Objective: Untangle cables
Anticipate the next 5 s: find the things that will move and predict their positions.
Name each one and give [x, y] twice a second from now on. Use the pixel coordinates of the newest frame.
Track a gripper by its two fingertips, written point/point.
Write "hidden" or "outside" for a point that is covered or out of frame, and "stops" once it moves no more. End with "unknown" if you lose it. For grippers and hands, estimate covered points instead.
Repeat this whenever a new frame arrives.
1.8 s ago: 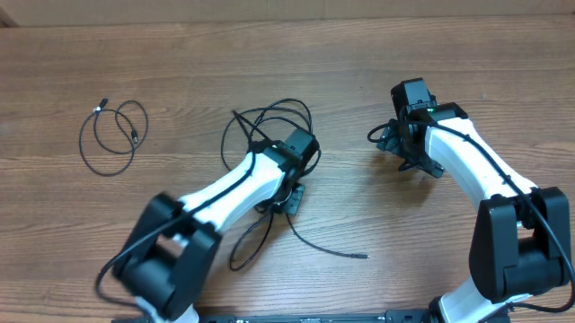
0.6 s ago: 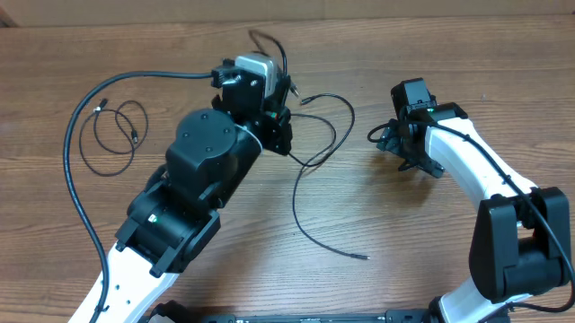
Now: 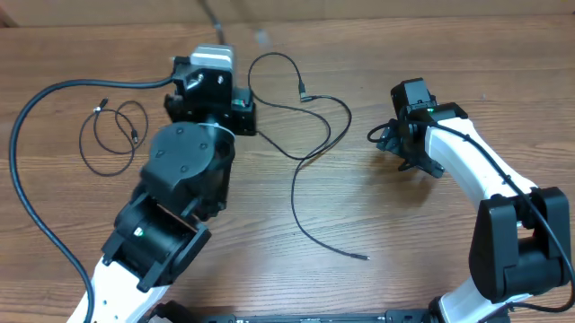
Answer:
long black cable: [270, 117] [248, 135] [226, 153] [220, 156] stops
robot's left gripper: [220, 53]/[220, 53] [180, 88]/[181, 88] [142, 126]/[142, 126] [116, 150]/[143, 141] [129, 154]/[168, 138] [157, 123]/[163, 120] [235, 139]/[235, 139] [296, 157]/[297, 158] [320, 164]/[322, 165] [316, 163]/[318, 164] [314, 163]/[318, 166]

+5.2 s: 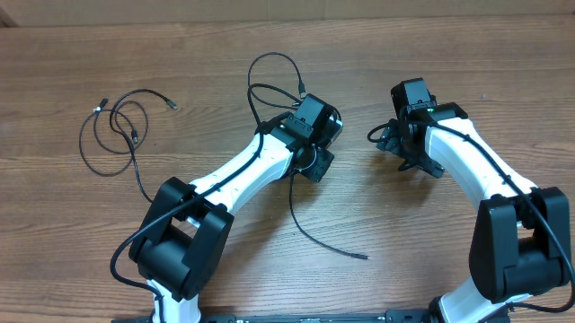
long black cable: [220, 156] [220, 156] [220, 156] [220, 156] [220, 156] [220, 156] [220, 156] [215, 156] [187, 151] [159, 146] [133, 150]
robot's left gripper: [314, 162]/[319, 164] [312, 157]/[318, 161] [313, 155]/[320, 159] [314, 154]/[322, 159] [312, 156]/[320, 161] [311, 160]/[318, 164] [308, 165]/[316, 170] [309, 166]/[314, 169] [316, 164]/[316, 164] [295, 113]/[295, 113] [174, 113]/[175, 113]

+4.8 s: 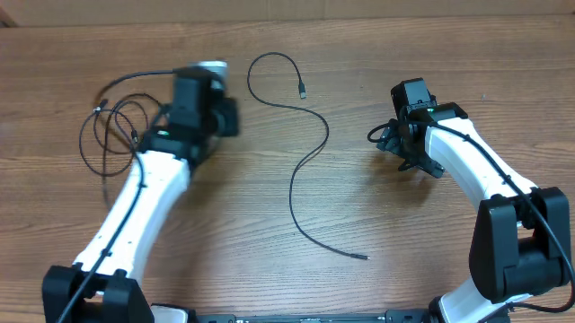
long black cable: [142, 144] [124, 158] [122, 161] [121, 161] [119, 160] [112, 155] [101, 149] [94, 139] [92, 135] stops
short coiled black cable: [114, 136] [114, 136] [114, 136] [114, 136] [114, 136] [114, 136] [114, 136] [117, 129] [118, 125] stops
robot's left gripper: [226, 107]/[227, 107] [118, 120]/[118, 120] [107, 157]/[138, 133] [125, 197]/[145, 171] [110, 232]/[121, 211] [119, 234]/[119, 234] [108, 210]/[108, 210] [100, 180]/[101, 178] [115, 168]/[115, 167] [165, 170]/[165, 170] [219, 153]/[219, 153]

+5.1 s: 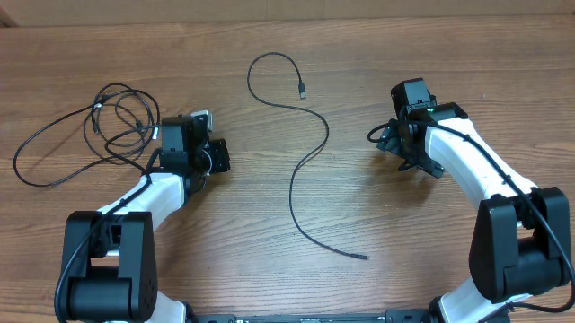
robot's left gripper: [224, 149]/[224, 149] [224, 145]/[224, 145] [211, 147]/[237, 143] [211, 147]/[244, 142] [211, 147]/[244, 142] [211, 147]/[244, 142] [203, 148]/[238, 142] stops
robot's right gripper: [392, 147]/[430, 165] [363, 130]/[397, 151] [354, 134]/[375, 148] [336, 141]/[338, 142] [334, 168]/[334, 168] [354, 219]/[355, 220] [308, 247]/[311, 248] [270, 225]/[275, 228] [267, 191]/[286, 198] [297, 150]/[314, 158] [317, 134]/[331, 144]

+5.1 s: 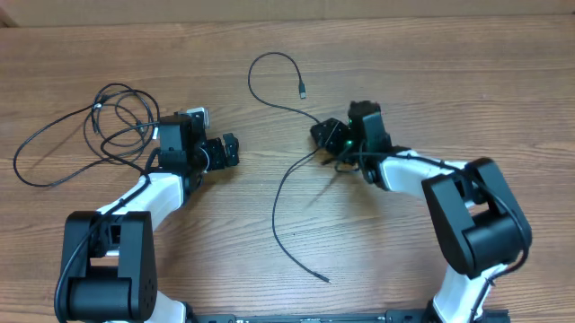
medium black USB cable: [291, 156] [290, 156] [290, 157] [289, 157] [289, 157] [289, 157] [289, 157] [289, 157] [288, 157] [280, 148] [273, 128]
robot's left gripper: [201, 148]/[237, 142] [201, 148]/[237, 142] [201, 148]/[237, 142] [222, 145]/[237, 142] [247, 208]/[250, 206] [262, 240]/[274, 234] [276, 257]/[289, 250] [279, 255]/[284, 252] [282, 250]/[283, 250] [256, 232]/[256, 232] [241, 174]/[241, 174]
robot's right gripper: [313, 133]/[326, 142] [312, 137]/[319, 141] [320, 146]/[320, 146] stops

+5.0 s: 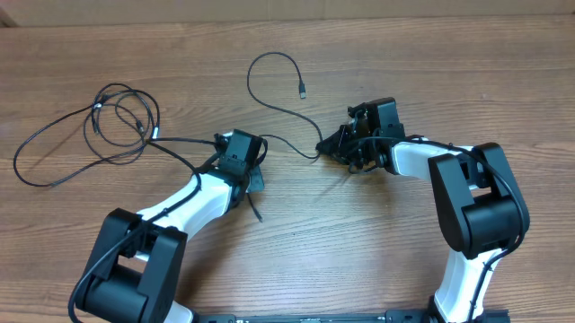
medium black USB cable: [273, 128] [274, 119] [275, 115] [274, 119] [268, 139] [265, 155] [265, 167] [266, 174] [266, 174] [266, 174] [272, 169]
robot's left gripper: [241, 174]/[241, 174] [247, 141]/[249, 141] [241, 103]/[246, 103] [228, 106]/[241, 108] [240, 144]/[261, 145] [224, 171]/[242, 164] [226, 176]/[237, 172] [232, 140]/[238, 138] [254, 162]/[268, 166] [260, 169]/[271, 175] [260, 143]/[260, 143]
robot's right gripper: [319, 149]/[319, 149] [318, 150]/[318, 150] [316, 150]/[316, 150] [316, 153]/[316, 153] [295, 182]/[295, 182] [300, 220]/[314, 224] [303, 223]/[322, 228] [299, 220]/[324, 226] [338, 168]/[366, 186] [367, 156]/[394, 178] [368, 154]/[395, 175]

